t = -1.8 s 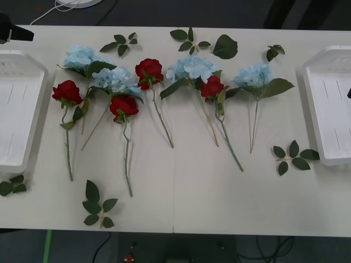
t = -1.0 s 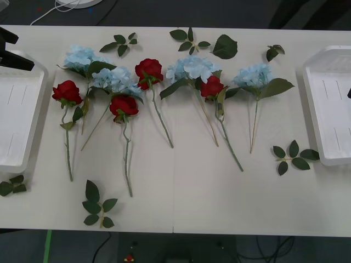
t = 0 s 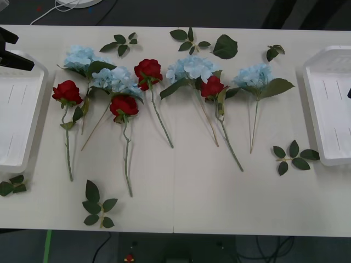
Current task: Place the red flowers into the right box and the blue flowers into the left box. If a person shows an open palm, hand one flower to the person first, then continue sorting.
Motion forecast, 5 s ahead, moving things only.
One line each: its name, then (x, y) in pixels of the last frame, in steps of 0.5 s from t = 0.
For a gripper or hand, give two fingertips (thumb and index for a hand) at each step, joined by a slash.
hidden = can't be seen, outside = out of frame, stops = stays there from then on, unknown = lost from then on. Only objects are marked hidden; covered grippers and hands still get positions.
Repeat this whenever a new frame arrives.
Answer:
robot's left gripper: (30, 64)/(17, 41) (30, 64)/(17, 41) (30, 64)/(17, 41) (34, 69)/(21, 47) (45, 73)/(25, 68) (76, 96)/(50, 105) (75, 102)/(49, 115) (84, 105)/(60, 116) (80, 111)/(56, 122) (74, 117)/(61, 122) (68, 118)/(68, 118)
robot's right gripper: outside outside outside outside outside (312, 120)/(331, 109) (267, 115)/(291, 110) (264, 104)/(292, 100) (248, 109)/(275, 106) (242, 109)/(268, 106) (253, 107)/(258, 107)

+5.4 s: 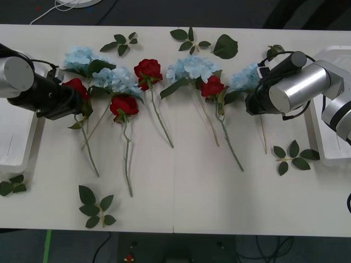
red rose: (78, 109) (96, 66) (117, 20) (171, 11) (220, 27) (237, 33) (237, 33) (237, 33) (238, 33) (239, 34) (264, 31)
robot's left gripper: (80, 111)/(80, 111) (84, 50)/(84, 50) (114, 8)/(114, 8) outside outside outside outside outside outside outside outside
robot's right gripper: (256, 107)/(256, 107) (251, 106)/(260, 105) (242, 105)/(268, 102) (243, 96)/(266, 85) (261, 84)/(274, 59) (281, 78)/(287, 59) (247, 52)/(257, 36) (229, 41)/(235, 34) (232, 37)/(232, 37) (232, 36)/(232, 36) (259, 40)/(259, 39)

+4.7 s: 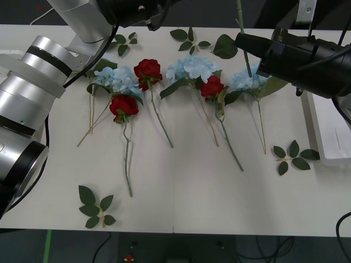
red rose: (242, 33) (273, 27) (288, 19) (307, 29) (303, 23) (300, 22) (296, 16) hidden hidden hidden hidden
human hand: outside (291, 20)/(270, 44) (296, 48)/(269, 70) (299, 42)/(272, 66) (299, 34)/(274, 56) (299, 36)/(289, 44) (295, 30)/(290, 42) (292, 28)/(288, 38) (290, 26)/(286, 35) outside outside
robot's right gripper: (235, 36)/(235, 36) (275, 46)/(275, 46) (301, 65)/(301, 65) (305, 37)/(305, 36) (296, 15)/(297, 15) (297, 8)/(297, 8) outside outside outside outside (285, 34)/(302, 17)

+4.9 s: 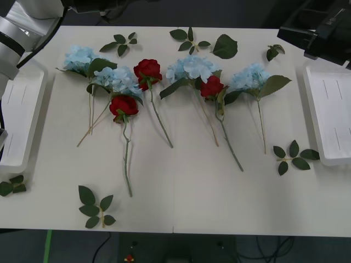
human hand: outside outside outside outside outside outside outside outside (257, 16)/(222, 58) (248, 30)/(217, 68) (246, 29)/(216, 65)
robot's left gripper: outside outside/(108, 8) (100, 23)/(72, 49) (103, 61)/(79, 81) (98, 78)/(75, 96) (93, 87)/(65, 93) (94, 99)/(66, 103) (106, 102)/(80, 105) (97, 103)/(83, 104) (90, 103)/(90, 103) (90, 103)/(89, 103)
robot's right gripper: (281, 28)/(300, 13) (303, 52)/(310, 32) (342, 88)/(339, 70) (306, 118)/(313, 83) (270, 128)/(292, 113) (265, 116)/(289, 111) (248, 115)/(273, 111) (245, 114)/(268, 109) (258, 110)/(261, 110) (260, 110)/(260, 110) (258, 107)/(258, 107)

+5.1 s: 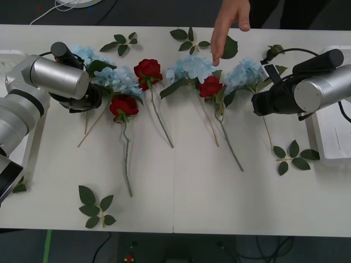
blue hydrangea: (251, 83) (260, 70) (264, 34) (262, 9) (257, 6) (257, 10) (257, 14) hidden hidden hidden hidden
human hand: (245, 30)/(216, 64) (237, 28)/(209, 61) (238, 32)/(212, 63) (246, 38)/(229, 61) (258, 42)/(252, 56) (256, 38)/(251, 52) (253, 34)/(250, 48) outside outside outside outside
robot's left gripper: (90, 103)/(89, 103) (90, 103)/(89, 103) (90, 103)/(89, 103) (90, 103)/(89, 103) (90, 103)/(89, 103) (90, 103)/(89, 103) (90, 103)/(89, 103) (90, 104)/(89, 104) (85, 93)/(84, 93) (92, 83)/(80, 85) (102, 91)/(76, 92)
robot's right gripper: (257, 104)/(257, 104) (270, 92)/(270, 91) (278, 49)/(278, 49) (264, 20)/(265, 20) (258, 12)/(258, 12) (255, 13)/(261, 11) (243, 16)/(273, 7) (240, 19)/(267, 11) (255, 68)/(276, 52) (258, 110)/(274, 94) (239, 111)/(263, 105)

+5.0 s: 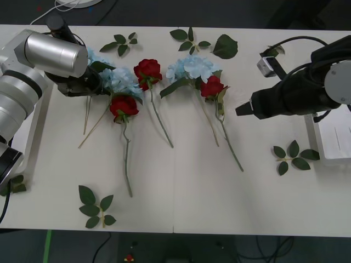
red rose: (218, 105) (218, 105) (218, 105) (222, 105) (223, 104) (233, 95) (303, 71) hidden (347, 81) (346, 82) (346, 85)
blue hydrangea: (88, 67) (87, 67) (85, 67) (84, 67) (84, 67) (84, 67) (84, 67) (84, 67) (84, 67) (87, 67) (78, 60)
human hand: outside outside outside outside outside (248, 7)/(243, 15) (258, 5)/(253, 14) (258, 4)/(253, 13) (258, 1)/(254, 11) outside outside
robot's left gripper: (102, 91)/(76, 92) (103, 94)/(78, 94) (97, 95)/(78, 95) (93, 95)/(82, 95) (90, 95)/(83, 95) (95, 99)/(79, 99) (93, 104)/(77, 104) (93, 104)/(78, 104) (93, 105)/(81, 105) (89, 107)/(89, 107) (77, 101)/(77, 101)
robot's right gripper: (239, 111)/(263, 105) (215, 115)/(242, 112) (212, 116)/(239, 113) (218, 115)/(227, 114) (222, 114)/(222, 114) (228, 106)/(228, 106) (302, 84)/(302, 84) outside outside outside (282, 85)/(315, 83)

